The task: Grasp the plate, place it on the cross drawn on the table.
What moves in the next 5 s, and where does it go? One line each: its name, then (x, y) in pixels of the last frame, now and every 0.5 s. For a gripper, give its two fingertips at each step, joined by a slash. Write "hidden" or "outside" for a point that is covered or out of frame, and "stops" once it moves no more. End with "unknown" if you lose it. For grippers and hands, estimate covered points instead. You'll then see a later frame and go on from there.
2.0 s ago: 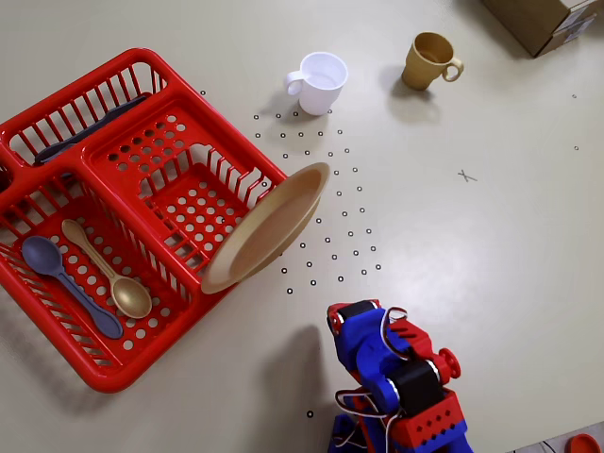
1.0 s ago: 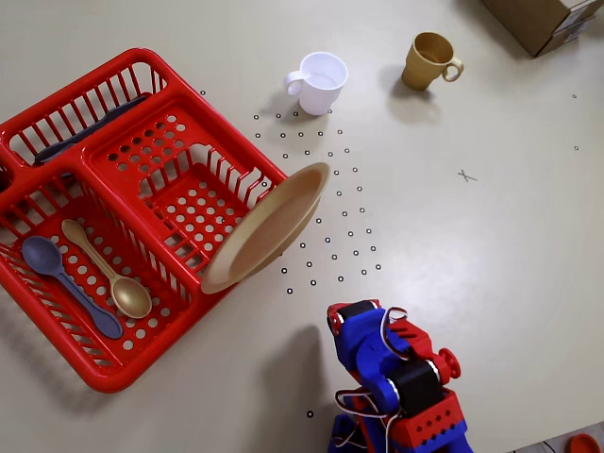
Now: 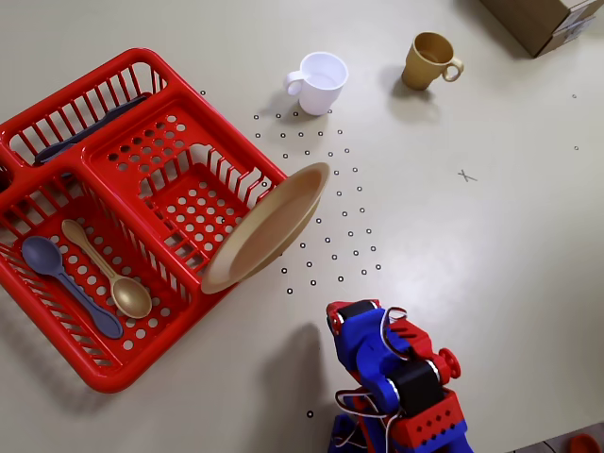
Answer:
tan plastic plate: (266, 227) (266, 227) (266, 227) (266, 227) (266, 227) (266, 228) (264, 228) (261, 228) (253, 226) (252, 223) (262, 202)
red and blue gripper: (330, 306)/(336, 316) (326, 285)/(332, 304) (369, 247)/(376, 265) (390, 188)/(397, 217) (366, 174)/(378, 205) (327, 157)/(349, 196) (297, 159)/(323, 196) (281, 180)/(309, 204) (285, 176)/(302, 194) (289, 178)/(299, 190) (306, 158)/(315, 174)

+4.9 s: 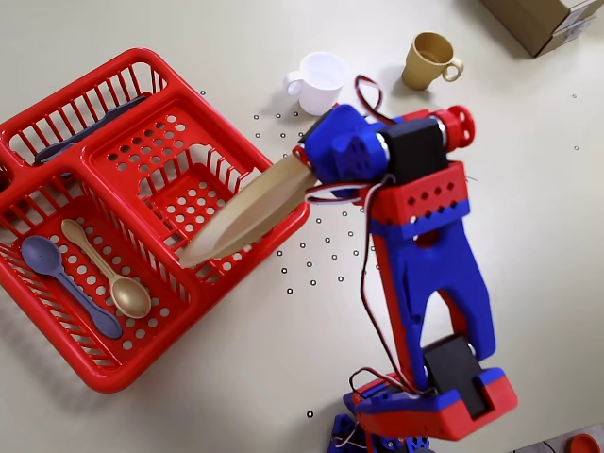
tan plastic plate: (249, 209) (313, 176) (376, 143) (433, 128) (461, 147) (462, 142) (473, 144) (466, 147) (454, 148) stops
red and blue gripper: (292, 162)/(302, 178) (362, 141)/(368, 158) (431, 120)/(434, 137) (486, 117)/(487, 131) (506, 138)/(506, 151) (501, 145)/(498, 156) (489, 159)/(487, 169) (487, 153)/(486, 171) (488, 142)/(486, 170) (453, 128)/(456, 156) (414, 164)/(419, 189)

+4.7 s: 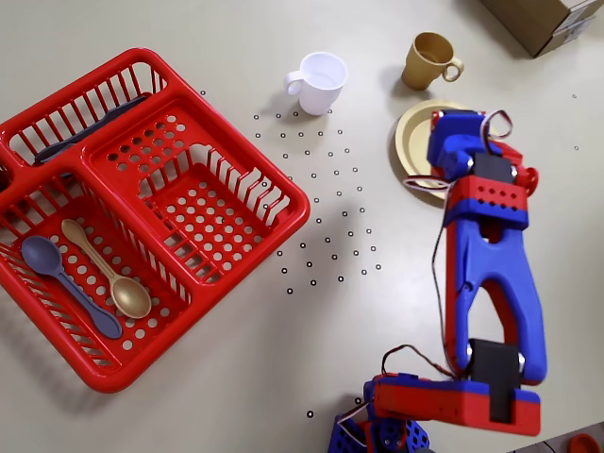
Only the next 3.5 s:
red and blue gripper: (439, 123)/(444, 151) (397, 192)/(402, 214) (356, 261)/(361, 277) (348, 276)/(353, 291) stops

